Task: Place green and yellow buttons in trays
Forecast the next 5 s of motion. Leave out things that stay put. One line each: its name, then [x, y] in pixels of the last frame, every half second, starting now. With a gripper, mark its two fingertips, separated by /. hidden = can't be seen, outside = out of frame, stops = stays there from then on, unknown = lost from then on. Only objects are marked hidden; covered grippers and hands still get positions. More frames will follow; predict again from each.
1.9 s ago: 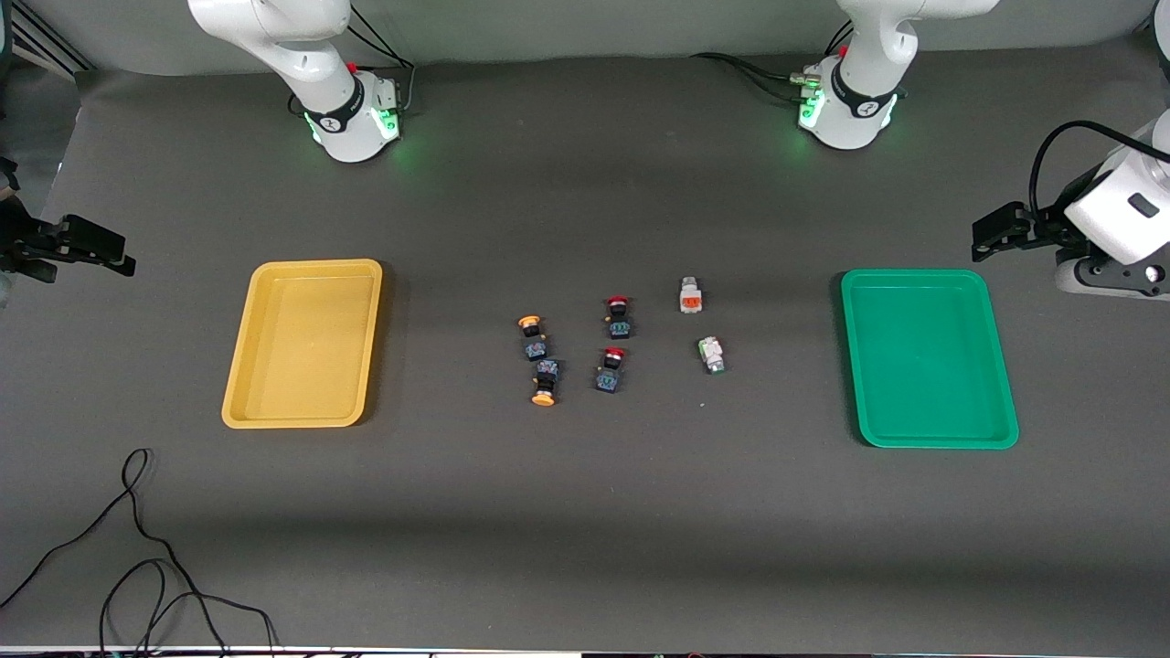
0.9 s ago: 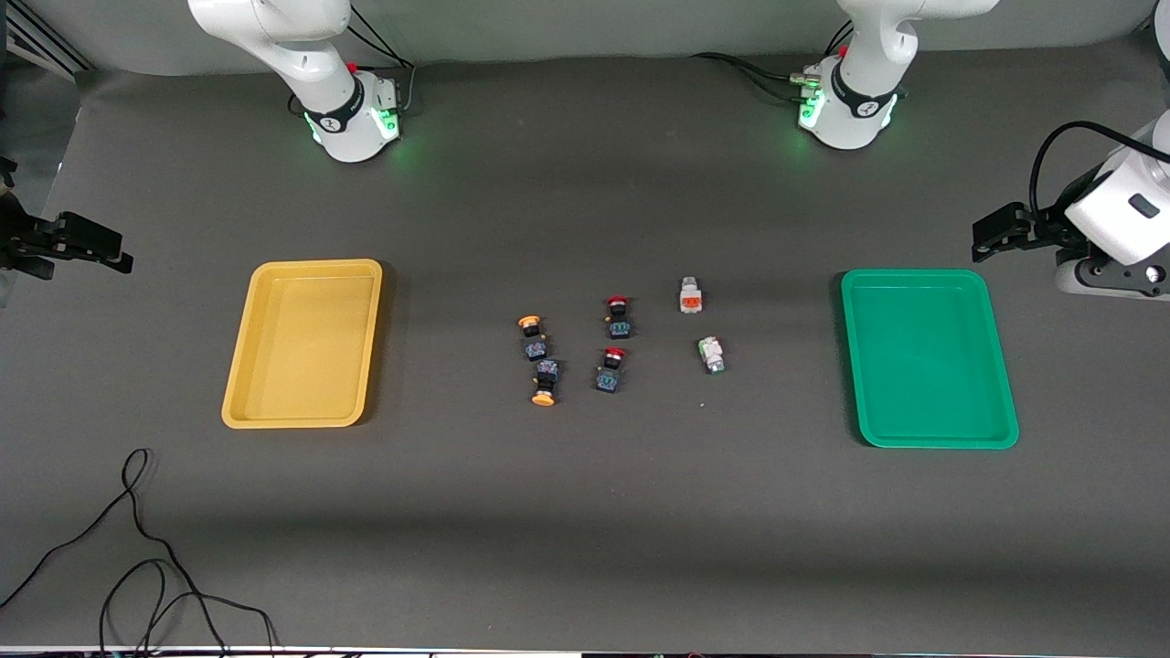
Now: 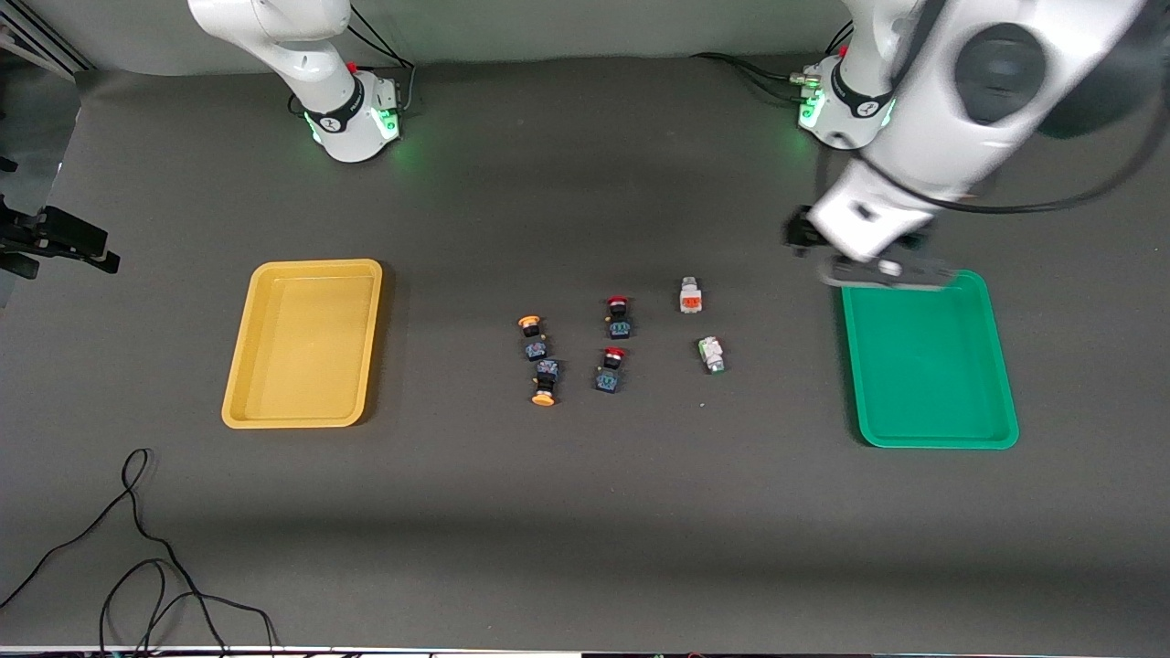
white button with orange base: [689, 294] [689, 294] hidden hidden hidden hidden hidden hidden [954, 338] [926, 349] [901, 358]
robot's left gripper: [803, 251]/[873, 254] [691, 214]/[754, 219] [680, 233]/[737, 238] [666, 283]/[713, 286] [663, 297]/[708, 300] [677, 304]/[697, 305] [713, 294]/[738, 293] [825, 292]/[852, 291] [959, 323]/[986, 323] [902, 361]/[925, 363] [894, 363]/[922, 365]
robot's right gripper: [40, 271]/[114, 267] [47, 278]/[119, 275] [52, 277]/[124, 275] [79, 277]/[149, 273] [154, 328]/[216, 322] [303, 367]/[360, 368] [427, 372]/[479, 376] [495, 359]/[542, 359] [512, 356]/[556, 355] [523, 357]/[545, 357] [502, 346]/[526, 347]

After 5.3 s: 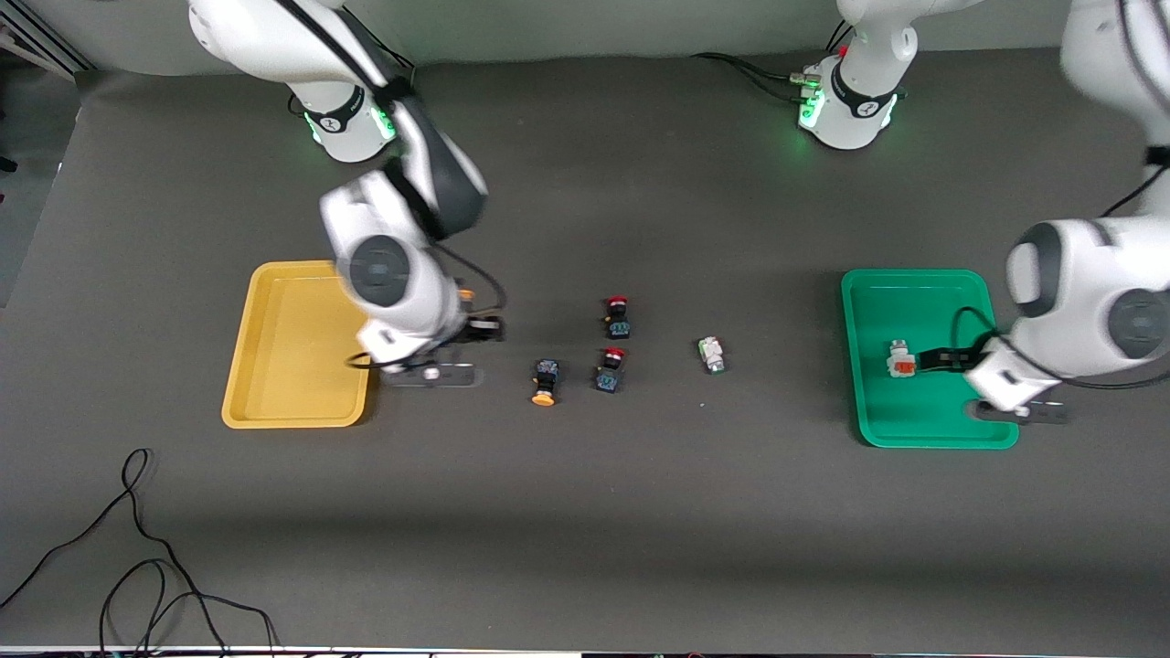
white and green button: [711, 355] [711, 355] hidden hidden hidden hidden hidden hidden [1026, 358] [973, 358] [951, 358]
yellow-capped black button: [466, 311] [303, 335] [303, 358] [321, 369] stops
robot's left gripper: [929, 367]/[984, 369] [953, 370]/[1017, 369] [761, 355]/[822, 346] [681, 356]/[731, 343] [687, 355]/[730, 344] [700, 354]/[716, 349] [732, 361]/[751, 355] [843, 332]/[865, 329] [1002, 342]/[1024, 341] [950, 351]/[968, 351] [945, 355]/[979, 357]
robot's right gripper: [448, 339]/[474, 339] [284, 361]/[311, 358] [292, 378]/[316, 376] [312, 383]/[335, 383] [301, 383]/[344, 381] [285, 370]/[336, 367] [296, 373]/[351, 379] [428, 386]/[481, 398] [503, 393]/[551, 403] [526, 387]/[569, 394] [540, 390]/[557, 392]

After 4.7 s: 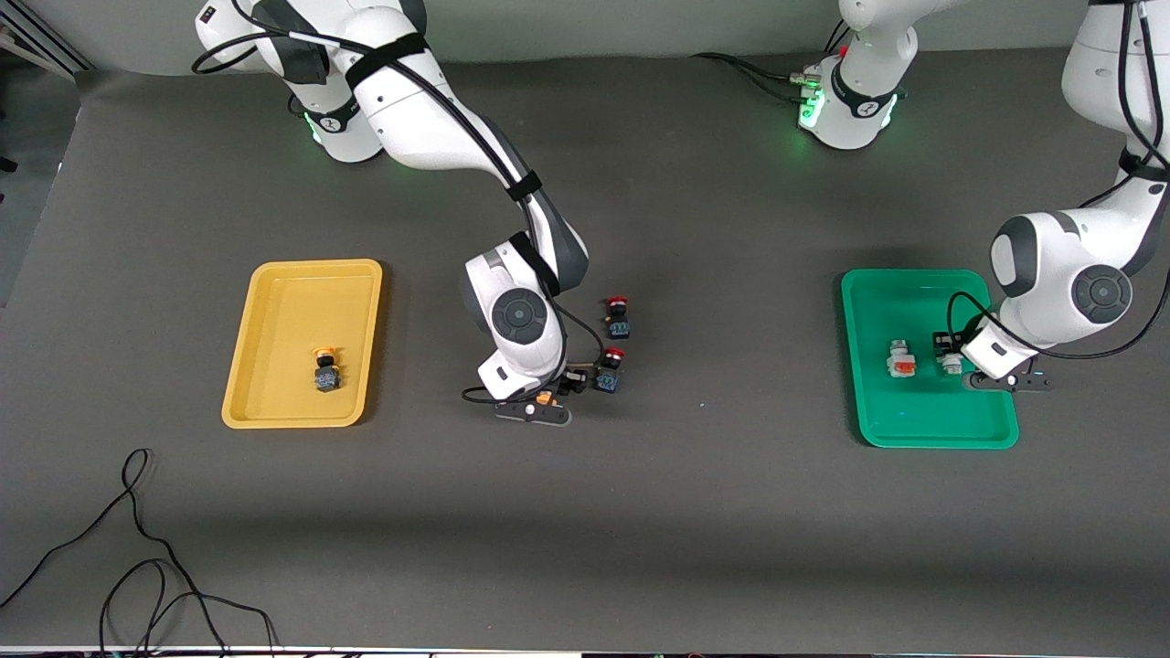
yellow-capped black button: [545, 382] [532, 379] [426, 360] [307, 364] [237, 367] [257, 370] [272, 373] stops
robot's left gripper: [941, 352]/[959, 352] [962, 354]/[1011, 356] [1038, 324]/[1105, 330] [1044, 271]/[1119, 280] [987, 265]/[1065, 273] [985, 265]/[1063, 273] stops
robot's right gripper: [535, 387]/[565, 392] [532, 392]/[549, 395] [415, 364]/[435, 366] [267, 359]/[286, 358] [233, 381]/[249, 378] [258, 379]/[273, 377] [262, 380]/[278, 377] [247, 383]/[289, 376] [191, 365]/[238, 355] [81, 294]/[138, 287] [39, 250]/[102, 250]

